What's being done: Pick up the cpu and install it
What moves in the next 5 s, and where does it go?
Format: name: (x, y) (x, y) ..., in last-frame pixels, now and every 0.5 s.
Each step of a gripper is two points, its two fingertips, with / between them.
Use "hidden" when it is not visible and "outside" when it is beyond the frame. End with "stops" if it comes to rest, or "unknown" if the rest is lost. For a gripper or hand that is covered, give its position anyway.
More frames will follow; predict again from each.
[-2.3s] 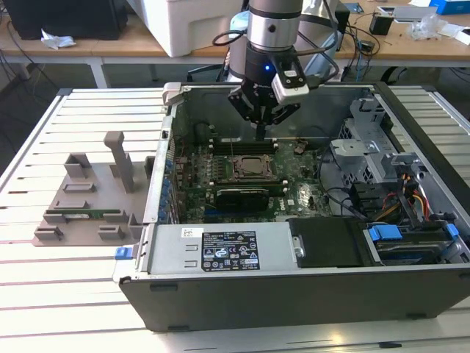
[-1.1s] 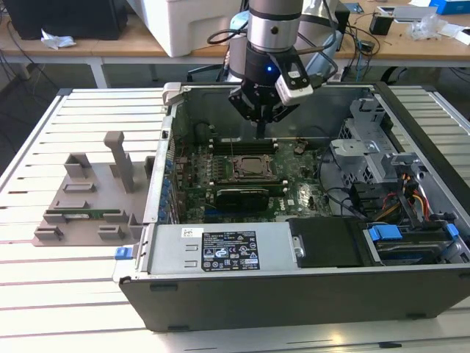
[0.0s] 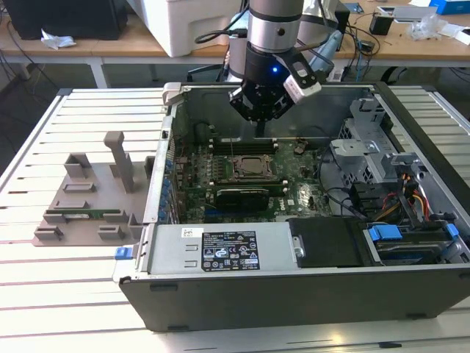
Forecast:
thin metal CPU socket lever: (232, 148) (232, 148) (232, 148) (232, 148) (232, 148) (232, 148) (232, 148) (232, 148) (233, 147) (240, 148) (248, 149)
black robot gripper: (258, 137)/(261, 137) (252, 137)/(256, 137) (248, 137)/(252, 137) (243, 137)/(247, 137) (239, 137)/(242, 137) (230, 135)/(234, 135) (225, 133)/(228, 133) (224, 133)/(228, 133) (227, 133)/(231, 133) (230, 134)/(234, 134) (233, 135)/(237, 135)

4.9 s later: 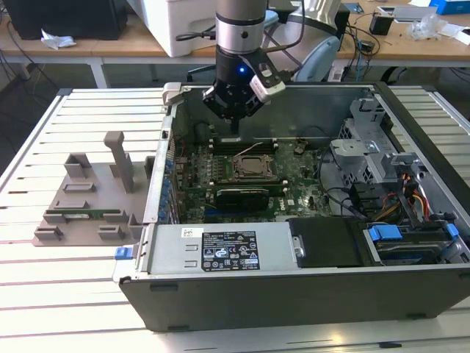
black robot gripper: (233, 135)/(236, 135) (233, 136)/(237, 136) (233, 138)/(237, 138) (233, 142)/(236, 142) (236, 145)/(239, 145) (239, 147)/(242, 147) (242, 149)/(246, 149) (246, 150)/(250, 150) (250, 152)/(254, 152) (254, 154)/(258, 154) (256, 156)/(260, 156)

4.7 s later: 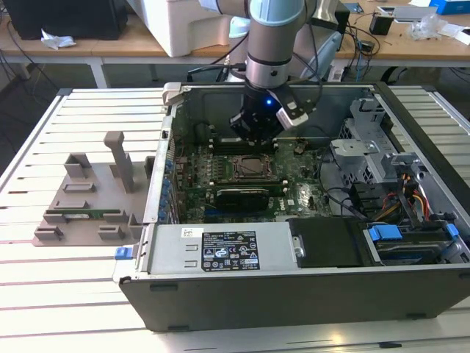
black robot gripper: (256, 155)/(259, 155) (256, 157)/(260, 157) (256, 157)/(260, 157) (257, 156)/(260, 156) (257, 156)/(261, 156) (258, 159)/(262, 159) (259, 162)/(262, 162) (260, 162)/(263, 162) (261, 156)/(264, 156) (262, 150)/(265, 150) (262, 145)/(266, 145)

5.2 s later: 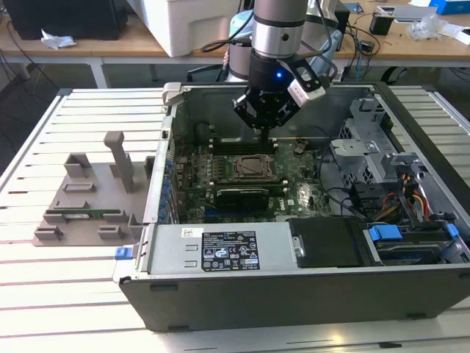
black robot gripper: (262, 144)/(266, 144) (262, 144)/(266, 144) (262, 144)/(266, 144) (262, 144)/(266, 144) (259, 151)/(263, 151) (257, 157)/(260, 157) (254, 163)/(258, 163) (249, 170)/(253, 170) (239, 177)/(242, 177) (233, 183)/(236, 183) (231, 183)/(235, 183)

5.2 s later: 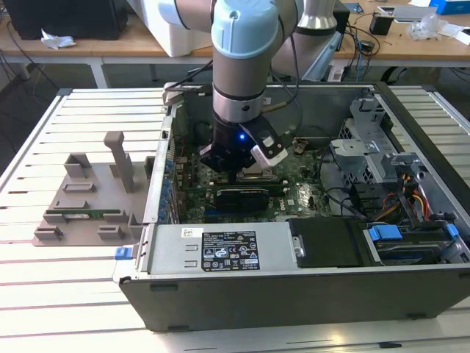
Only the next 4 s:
black robot gripper: (231, 184)/(234, 184) (230, 183)/(234, 183) (230, 182)/(234, 182) (232, 179)/(235, 179) (235, 175)/(238, 175) (240, 168)/(244, 168) (246, 161)/(250, 161) (251, 154)/(255, 154) (255, 149)/(258, 149)

